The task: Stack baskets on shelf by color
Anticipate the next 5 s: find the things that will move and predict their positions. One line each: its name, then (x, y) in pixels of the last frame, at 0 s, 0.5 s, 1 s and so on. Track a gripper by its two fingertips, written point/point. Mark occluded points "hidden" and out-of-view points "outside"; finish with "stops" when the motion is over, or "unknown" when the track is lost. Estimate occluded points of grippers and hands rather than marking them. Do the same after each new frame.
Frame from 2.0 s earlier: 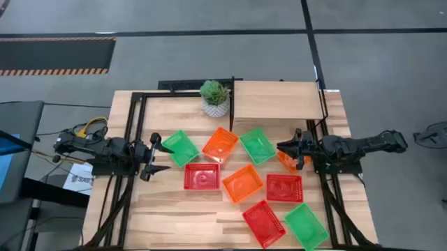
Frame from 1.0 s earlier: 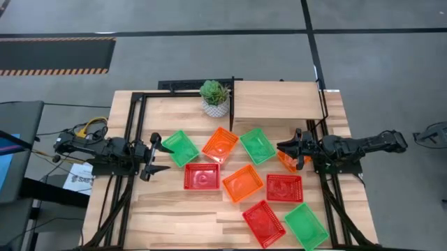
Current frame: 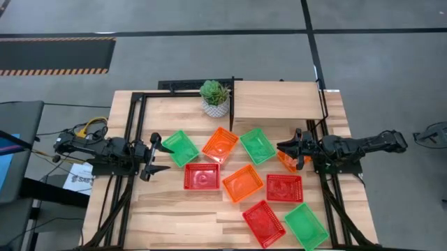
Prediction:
green plastic basket: (258, 146) (258, 146) (258, 146) (258, 146) (258, 146) (258, 146) (258, 146) (259, 147) (259, 150) (260, 150) (266, 128)
robot's left gripper: (174, 154)/(170, 168) (174, 157)/(170, 163) (174, 146)/(172, 150) (172, 138)/(171, 140) (162, 125)/(154, 126) (171, 133)/(172, 132) stops
robot's right gripper: (276, 148)/(276, 145) (276, 148)/(276, 145) (276, 148)/(276, 145) (277, 147)/(276, 145) (282, 133)/(281, 132) (273, 144)/(278, 141) (265, 145)/(273, 139) (268, 145)/(270, 144) (269, 143)/(270, 143) (271, 149)/(271, 149) (279, 112)/(280, 112)

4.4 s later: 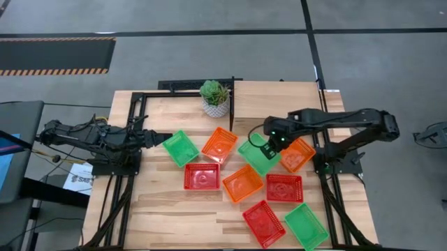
green plastic basket: (259, 154) (265, 133) (271, 111) (274, 99) stops
orange plastic basket: (296, 154) (296, 154) (296, 154) (296, 154) (296, 154) (296, 154) (296, 154) (296, 154) (296, 153) (286, 141) (270, 122)
robot's right gripper: (270, 149)/(270, 149) (276, 119)/(277, 119) (285, 99)/(286, 99) (282, 103)/(284, 103) (283, 100)/(290, 100) (291, 131)/(299, 129) (284, 167)/(291, 160) (282, 166)/(288, 159) (287, 165)/(289, 163) (272, 164)/(272, 164) (251, 130)/(251, 130)

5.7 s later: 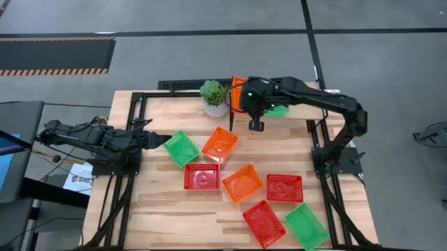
orange plastic basket: (220, 145) (220, 145) (220, 145) (220, 145) (220, 145) (220, 145) (220, 145) (220, 146) (220, 145) (220, 144) (224, 132)
robot's right gripper: (247, 111)/(247, 111) (253, 105)/(253, 105) (252, 106)/(252, 105) (252, 107)/(252, 104) (251, 106)/(252, 97) (227, 127)/(230, 116) (212, 155)/(214, 145) (208, 160)/(210, 151) (211, 162)/(213, 155) (214, 162)/(214, 161) (217, 149)/(217, 148)

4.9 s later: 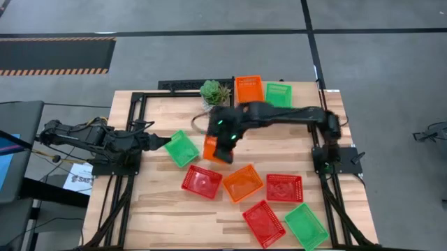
orange plastic basket: (220, 144) (242, 85) (249, 80) (250, 85) (249, 88) stops
robot's right gripper: (214, 156)/(214, 156) (242, 104)/(242, 103) (249, 96)/(249, 95) (250, 103)/(250, 102) (248, 104)/(248, 103) (247, 104)/(247, 103) (247, 104)/(247, 103) (247, 102)/(247, 99) (248, 102)/(248, 97) (251, 101)/(252, 93) (273, 111)/(275, 104)

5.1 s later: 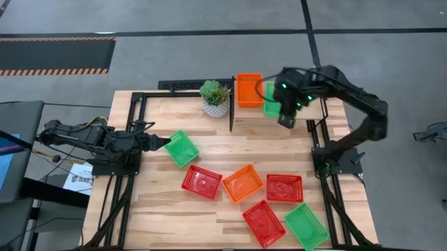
robot's right gripper: (280, 115)/(283, 107) (284, 119)/(285, 111) (283, 120)/(284, 112) (283, 115)/(284, 107) (283, 108)/(284, 101) (283, 110)/(285, 103) (261, 116)/(264, 107) (251, 154)/(254, 146) (257, 178)/(261, 170) (251, 197)/(249, 188) (254, 196)/(253, 188)

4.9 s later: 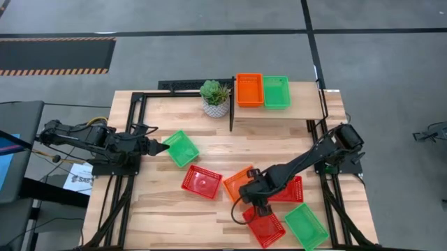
orange plastic basket: (243, 184) (244, 171) (243, 169) (241, 168) (240, 167) (238, 166) (241, 149) (247, 119) (253, 90) (250, 83) (249, 84)
robot's right gripper: (254, 200)/(252, 193) (260, 176)/(260, 170) (248, 171)/(251, 165) (230, 182)/(235, 173) (228, 185)/(233, 177) (232, 183)/(234, 181) (239, 188)/(239, 188) (250, 135)/(250, 135) (261, 92)/(261, 92) (256, 97)/(256, 97) (255, 98)/(255, 98)

